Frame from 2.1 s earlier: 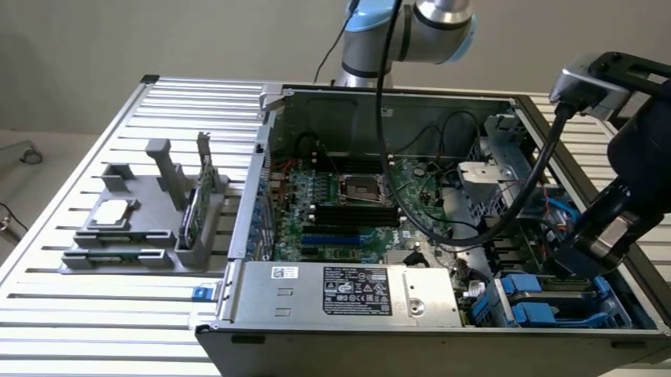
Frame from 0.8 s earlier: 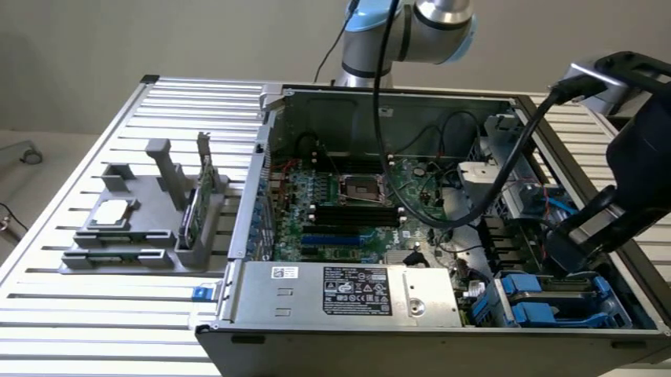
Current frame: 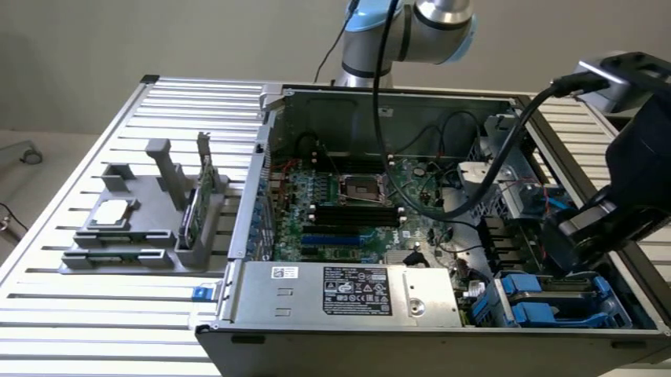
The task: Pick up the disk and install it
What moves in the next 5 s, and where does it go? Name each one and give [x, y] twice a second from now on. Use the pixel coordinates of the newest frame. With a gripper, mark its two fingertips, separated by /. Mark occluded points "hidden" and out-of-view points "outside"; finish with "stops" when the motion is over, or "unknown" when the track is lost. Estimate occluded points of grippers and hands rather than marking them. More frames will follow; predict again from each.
gripper: [569, 265]/[547, 274] [571, 267]/[547, 274] [572, 269]/[547, 274] [573, 272]/[547, 274] [574, 274]/[547, 274] [575, 276]/[547, 274] [576, 279]/[547, 274] [577, 281]/[547, 275] [577, 284]/[547, 275] [577, 287]/[547, 276] [576, 290]/[547, 277]

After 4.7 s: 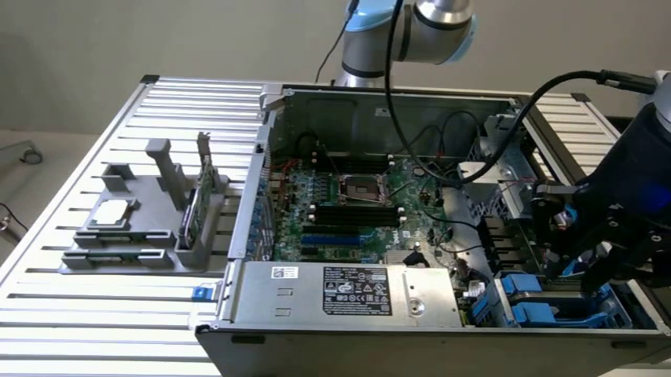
gripper: [577, 288]/[547, 276] [576, 291]/[547, 277] [577, 293]/[548, 278] [582, 293]/[553, 278] [587, 294]/[558, 279] [589, 295]/[560, 279] [590, 294]/[562, 278] stops

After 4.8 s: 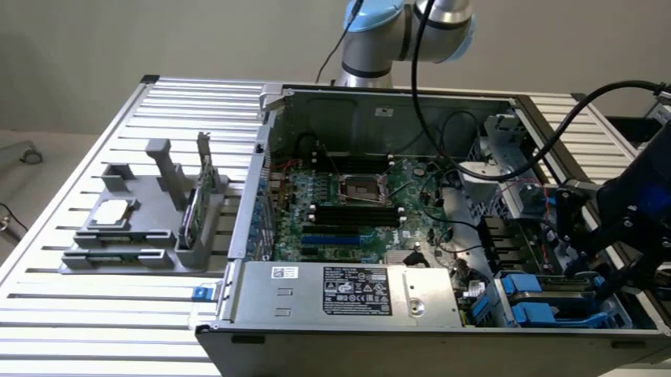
gripper: [593, 293]/[567, 275] [593, 292]/[566, 274] [595, 289]/[568, 271] [596, 287]/[569, 269] [595, 285]/[569, 267] [594, 283]/[569, 265] [593, 281]/[569, 263] [592, 280]/[568, 261] [591, 278]/[568, 260] stops

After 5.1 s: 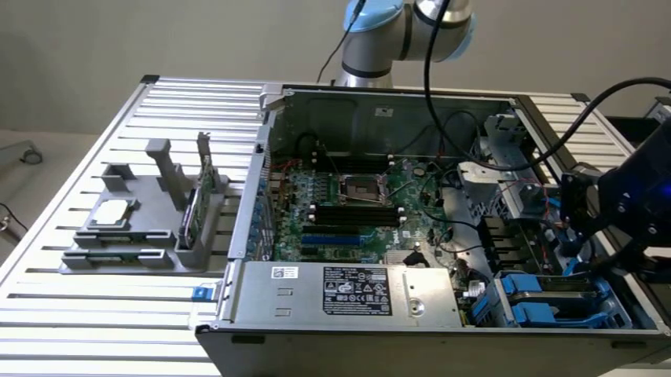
gripper: [588, 274]/[566, 255] [588, 273]/[566, 254] [588, 272]/[567, 254] [579, 265]/[574, 260] [578, 265]/[573, 260] [578, 265]/[573, 260] [575, 263]/[569, 259] [572, 260]/[566, 255] stops

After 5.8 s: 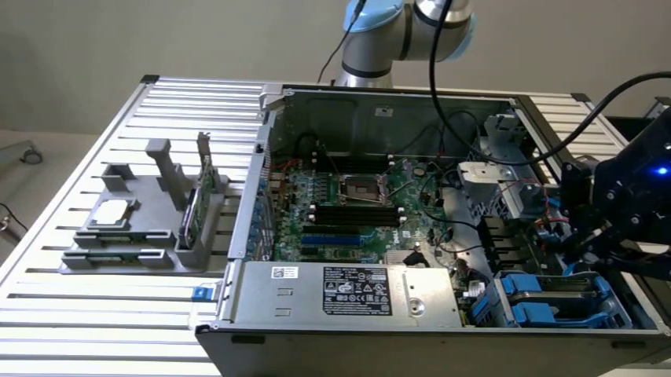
gripper: [564, 261]/[560, 255] [564, 261]/[560, 255] [563, 261]/[559, 255] [560, 261]/[556, 255] [559, 262]/[555, 256] [559, 264]/[555, 258] [561, 270]/[558, 264] [565, 276]/[561, 270] [565, 279]/[561, 274] [561, 280]/[558, 274] [558, 279]/[555, 273]

